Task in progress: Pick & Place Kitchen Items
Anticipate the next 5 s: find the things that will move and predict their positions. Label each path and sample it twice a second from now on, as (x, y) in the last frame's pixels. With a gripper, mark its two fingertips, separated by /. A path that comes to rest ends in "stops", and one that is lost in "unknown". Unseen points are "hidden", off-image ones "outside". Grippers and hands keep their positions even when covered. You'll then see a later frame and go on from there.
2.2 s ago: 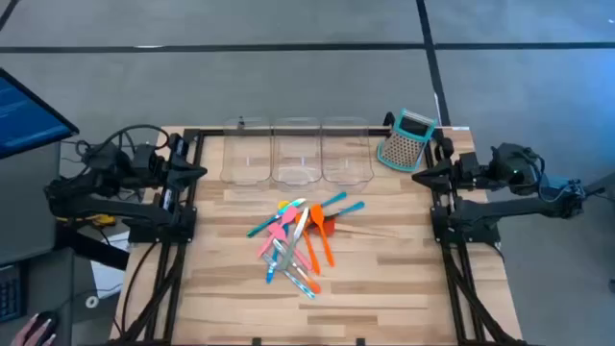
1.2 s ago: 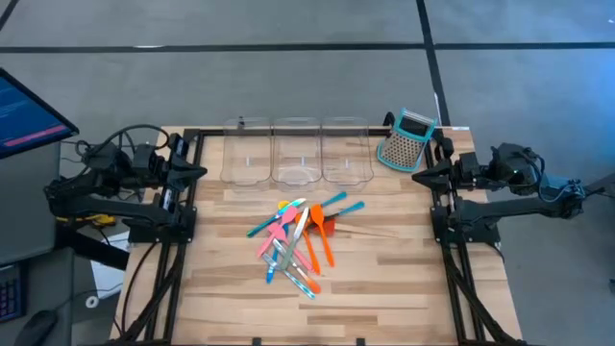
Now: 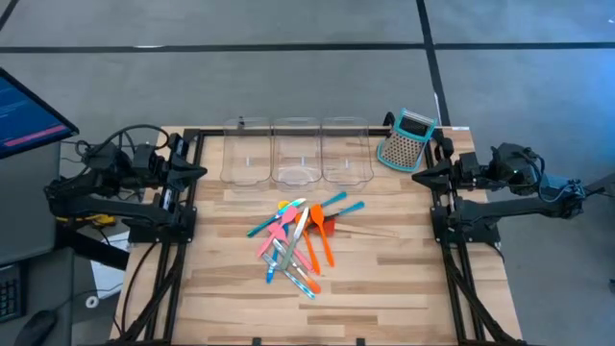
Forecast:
robot's left gripper: (209, 171)/(209, 171) (208, 170)/(208, 170) (206, 169)/(206, 169) (223, 175)/(223, 175) (242, 181)/(242, 182) (244, 201)/(244, 202) (245, 213)/(245, 213) stops
robot's right gripper: (412, 179)/(411, 177) (411, 179)/(411, 177) (411, 179)/(411, 178) (410, 180)/(410, 179) (390, 184)/(390, 184) (378, 196)/(378, 196) (368, 207)/(368, 206) (355, 218)/(355, 218) (352, 209)/(352, 209) (341, 210)/(341, 210) (328, 218)/(328, 218)

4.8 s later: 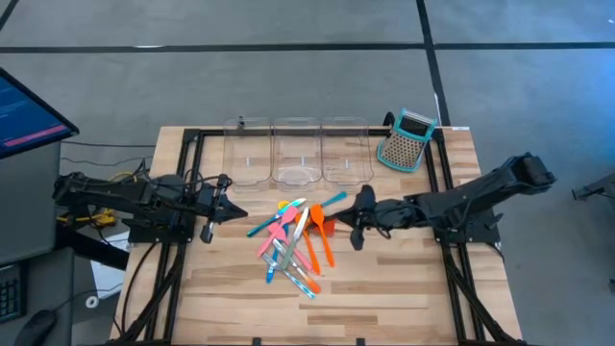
robot's right gripper: (333, 216)/(333, 216) (326, 217)/(327, 217) (323, 220)/(327, 216) (321, 215)/(329, 210) (315, 217)/(320, 212) (317, 216)/(322, 211) (311, 221)/(315, 215) (321, 222)/(325, 216) (339, 218)/(342, 212) (338, 212)/(340, 208) (327, 218)/(329, 216)

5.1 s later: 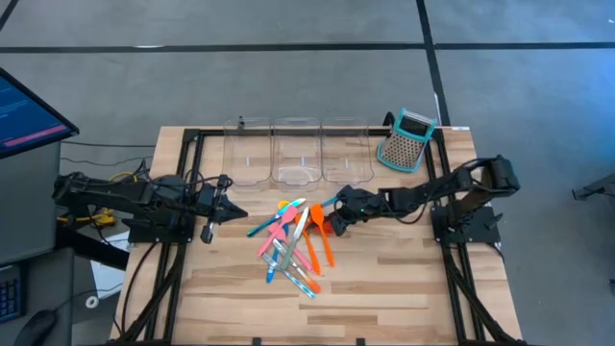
robot's right gripper: (325, 218)/(327, 216) (318, 219)/(325, 211) (318, 214)/(325, 207) (319, 209)/(326, 203) (319, 211)/(326, 205) (316, 214)/(323, 209) (315, 216)/(321, 211) (315, 216)/(319, 212) (315, 214)/(316, 213) (313, 214)/(313, 214) (311, 213)/(311, 213)

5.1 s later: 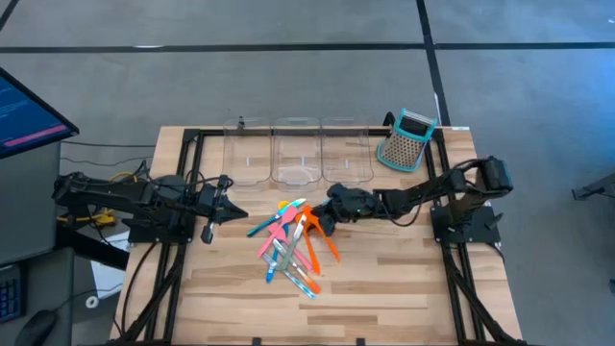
orange plastic spoon: (320, 229) (325, 211) (326, 197) (325, 186) (324, 184) stops
robot's left gripper: (248, 215)/(248, 215) (248, 215)/(248, 215) (252, 207)/(252, 208) (271, 197)/(271, 198) (280, 197)/(280, 197) (297, 190)/(297, 190) (310, 189)/(310, 193) (315, 183)/(315, 195) (316, 180)/(316, 195) (330, 183)/(330, 197) (330, 186)/(330, 192)
robot's right gripper: (311, 211)/(311, 211) (320, 197)/(320, 197) (325, 184)/(325, 184) (324, 176)/(324, 176) (325, 173)/(325, 173) stops

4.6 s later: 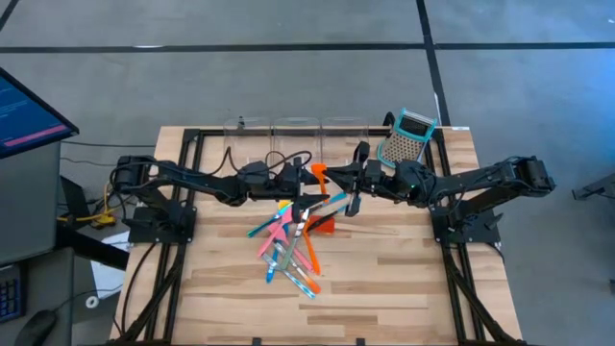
orange plastic spoon: (321, 180) (321, 180) (321, 180) (315, 176) (305, 171) (269, 139) (254, 127) (249, 134) (246, 142) (245, 146) (247, 150)
robot's left gripper: (330, 183)/(330, 196) (330, 186)/(330, 190) (330, 188)/(330, 189) (330, 189)/(330, 189) (309, 177)/(309, 178) (270, 142)/(270, 142) (259, 135)/(259, 135) (253, 142)/(253, 142) (245, 151)/(246, 151) (245, 154)/(246, 155) (247, 156)/(247, 156)
robot's right gripper: (323, 170)/(323, 170) (324, 170)/(324, 170) (324, 170)/(324, 170) (326, 174)/(328, 164) (346, 176)/(348, 168) (352, 184)/(352, 184) (362, 192)/(362, 192) stops

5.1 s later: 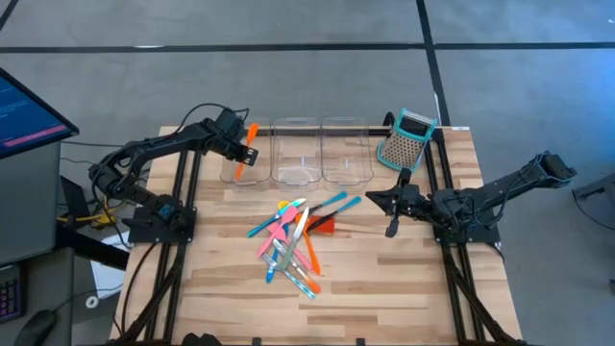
orange plastic spoon: (247, 150) (254, 161) stops
robot's left gripper: (247, 156)/(247, 156) (246, 156)/(249, 156) (251, 145)/(251, 145) (251, 134)/(251, 134) (241, 149)/(241, 149) (243, 180)/(243, 181) (249, 206)/(249, 206) (241, 216)/(241, 216) (250, 236)/(250, 236) (251, 237)/(251, 237) (268, 234)/(268, 235)
robot's right gripper: (366, 194)/(366, 194) (366, 194)/(366, 194) (366, 194)/(366, 194) (366, 194)/(366, 194) (366, 194)/(366, 194) (366, 194)/(366, 194) (365, 197)/(365, 197) (356, 207)/(356, 206) (350, 222)/(350, 222) (343, 223)/(343, 222) (346, 218)/(346, 218)

